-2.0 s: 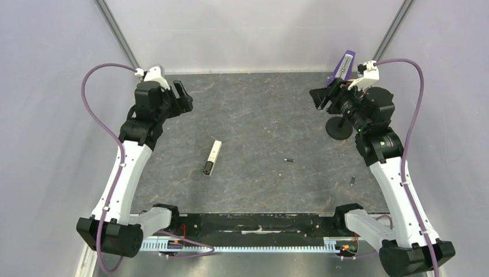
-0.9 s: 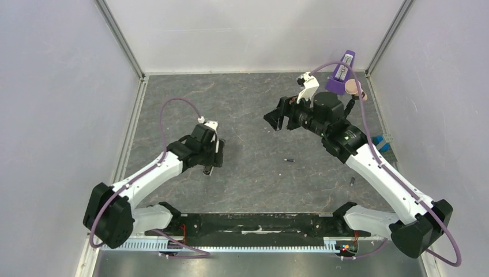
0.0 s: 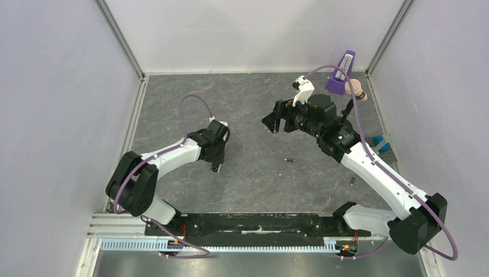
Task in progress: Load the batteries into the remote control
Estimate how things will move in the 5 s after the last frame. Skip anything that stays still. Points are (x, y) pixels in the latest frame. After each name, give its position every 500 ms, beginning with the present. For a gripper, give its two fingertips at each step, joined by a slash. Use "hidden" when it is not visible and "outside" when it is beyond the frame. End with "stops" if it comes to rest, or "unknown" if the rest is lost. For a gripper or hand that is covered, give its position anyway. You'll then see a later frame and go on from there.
white remote control: (220, 153) (251, 131) (257, 121) (255, 121) (255, 126) (256, 124) (254, 125) (254, 125) (252, 125) (238, 120) (238, 120)
white battery cover: hidden (252, 130) (257, 121) (255, 121) (254, 125) (256, 123) (254, 124) (253, 125) (252, 124) (238, 119) (240, 118)
robot's left gripper: (217, 160)/(221, 161) (250, 138)/(252, 138) (258, 130)/(258, 129) (253, 127)/(257, 124) (227, 122)/(238, 134) (245, 130)/(251, 149) (247, 127)/(252, 145) (248, 126)/(251, 136) (247, 125)/(250, 132) (228, 118)/(234, 124) (230, 120)/(234, 125)
robot's right gripper: (263, 120)/(280, 115) (254, 123)/(271, 117) (251, 115)/(254, 114) (252, 113)/(254, 116) (253, 119)/(256, 124) (256, 115)/(258, 122) (253, 119)/(256, 126) (253, 119)/(255, 126) (251, 114)/(256, 129) (269, 123)/(271, 137) (269, 106)/(271, 109)

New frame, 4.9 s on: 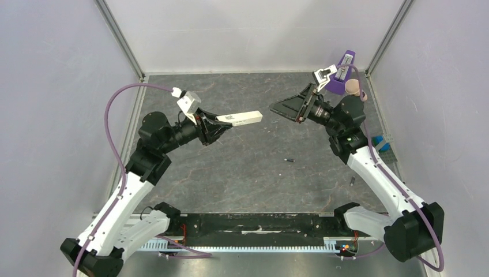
white remote control: (237, 119) (247, 125) (249, 126) (249, 127) (247, 126) (246, 127) (245, 129) (242, 128) (239, 133) (233, 139) (229, 140)
white battery cover: (239, 117) (248, 123) (250, 123) (250, 125) (249, 125) (248, 126) (247, 127) (245, 125) (245, 124) (263, 132) (281, 139)
robot's left gripper: (228, 119)/(232, 124) (236, 123)/(239, 130) (237, 120)/(239, 128) (236, 123)/(238, 131) (235, 123)/(237, 131) (235, 124)/(237, 131) (233, 125)/(236, 132) (232, 124)/(235, 130) (231, 127)/(234, 133) (226, 137)/(230, 142) (222, 138)/(227, 142)
robot's right gripper: (270, 105)/(271, 108) (265, 113)/(269, 118) (260, 119)/(260, 122) (262, 121)/(261, 123) (263, 122)/(262, 126) (262, 120)/(265, 123) (265, 124)/(268, 126) (267, 124)/(267, 124) (268, 114)/(268, 114) (269, 107)/(269, 107) (273, 120)/(273, 121)

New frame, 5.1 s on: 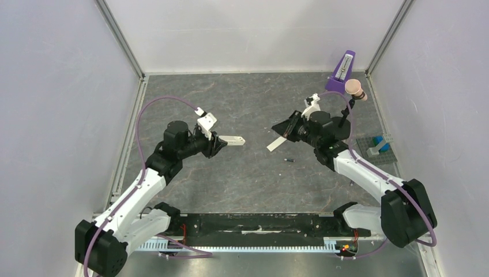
white remote control: (228, 140) (242, 147) (246, 148) (244, 145) (242, 133) (241, 119) (235, 123) (231, 123) (228, 126) (222, 132) (232, 138)
robot's left gripper: (222, 138)/(227, 142) (235, 138)/(236, 146) (237, 144)/(236, 152) (235, 139)/(236, 147) (229, 122)/(237, 136) (229, 122)/(235, 119) (232, 117)/(236, 115) (238, 119)/(239, 118) (230, 120)/(232, 119) (219, 125)/(222, 124) (236, 131)/(239, 132)
robot's right gripper: (273, 127)/(275, 128) (260, 138)/(270, 123) (248, 165)/(247, 140) (248, 155)/(249, 145) (247, 146)/(249, 139) (244, 133)/(248, 127) (237, 137)/(242, 131) (235, 136)/(240, 130) (242, 134)/(257, 121) (283, 151)/(293, 147) (285, 155)/(299, 151)

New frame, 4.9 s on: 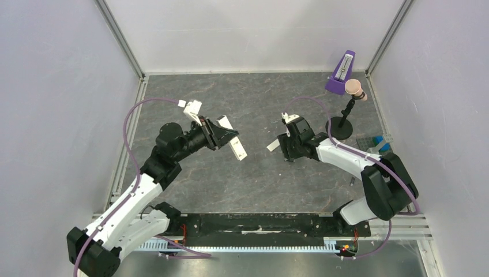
white remote control: (232, 138) (234, 142) (233, 140) (232, 138) (232, 138) (235, 134) (239, 128) (240, 125) stops
small black battery: (289, 160) (289, 160) hidden hidden hidden hidden (257, 125) (245, 129) stops
robot's left gripper: (235, 131)/(238, 132) (238, 136)/(240, 138) (236, 133)/(239, 135) (235, 132)/(238, 134) (234, 131)/(238, 133) (237, 127)/(240, 128) (243, 117)/(244, 117) stops
robot's right gripper: (285, 155)/(299, 151) (286, 155)/(295, 150) (284, 163)/(293, 156) (286, 161)/(288, 160) (286, 161)/(287, 161) (274, 130)/(275, 130) (251, 120)/(252, 119) (243, 127)/(244, 126) (244, 128)/(245, 127) stops

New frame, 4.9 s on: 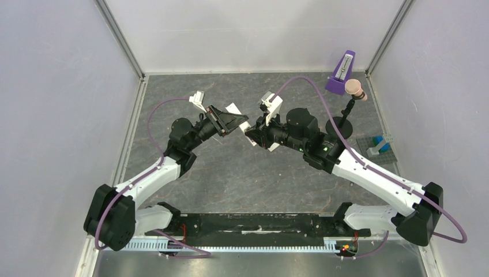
white remote control: (242, 125) (240, 122) (239, 121) (238, 118) (229, 120) (214, 124) (179, 120) (151, 115) (152, 119) (151, 119) (163, 120)
small black battery: (247, 132) hidden hidden (246, 129) (233, 150) (210, 175) (204, 181) hidden hidden hidden hidden
robot's left gripper: (247, 117)/(247, 116) (245, 115)/(246, 114) (244, 115)/(245, 114) (242, 110)/(242, 110) (241, 109)/(242, 109) (217, 117)/(221, 116) (171, 114)/(176, 111) (146, 110)/(151, 106) (145, 113)/(151, 109) (145, 113)/(151, 109) (157, 114)/(163, 111)
robot's right gripper: (246, 132)/(247, 130) (242, 132)/(248, 126) (241, 128)/(258, 116) (248, 122)/(264, 123) (246, 118)/(255, 123) (257, 143)/(273, 142) (217, 181)/(226, 163) (203, 189)/(207, 172) (200, 183)/(203, 171) (203, 180)/(204, 175) (220, 168)/(221, 166)

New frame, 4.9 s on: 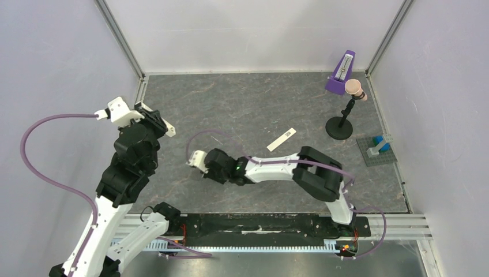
white remote control: (157, 119) (202, 121) (233, 112) (223, 118) (210, 128) (202, 132) (202, 134) (232, 138) (238, 139) (243, 141) (244, 144)
small black battery: hidden (247, 116) (241, 116) (256, 187) (256, 188) hidden hidden hidden (251, 154) stops
robot's left gripper: (152, 113)/(158, 110) (199, 117)/(203, 115) (235, 105)/(237, 103) (223, 111)/(225, 109) (205, 124)/(208, 121) (197, 127)/(201, 124) (196, 128)/(200, 126) (231, 132)/(234, 131) (244, 133)/(246, 133) (246, 138)/(248, 137) (245, 138)/(247, 137)
robot's right gripper: (215, 173)/(215, 171) (247, 122)/(249, 121) (240, 112)/(243, 110) (242, 122)/(248, 117) (263, 181)/(273, 171) (257, 191)/(265, 183) (257, 186)/(259, 185) (257, 162)/(259, 161) (255, 153)/(257, 152) (248, 148)/(251, 147) (253, 155)/(255, 153)

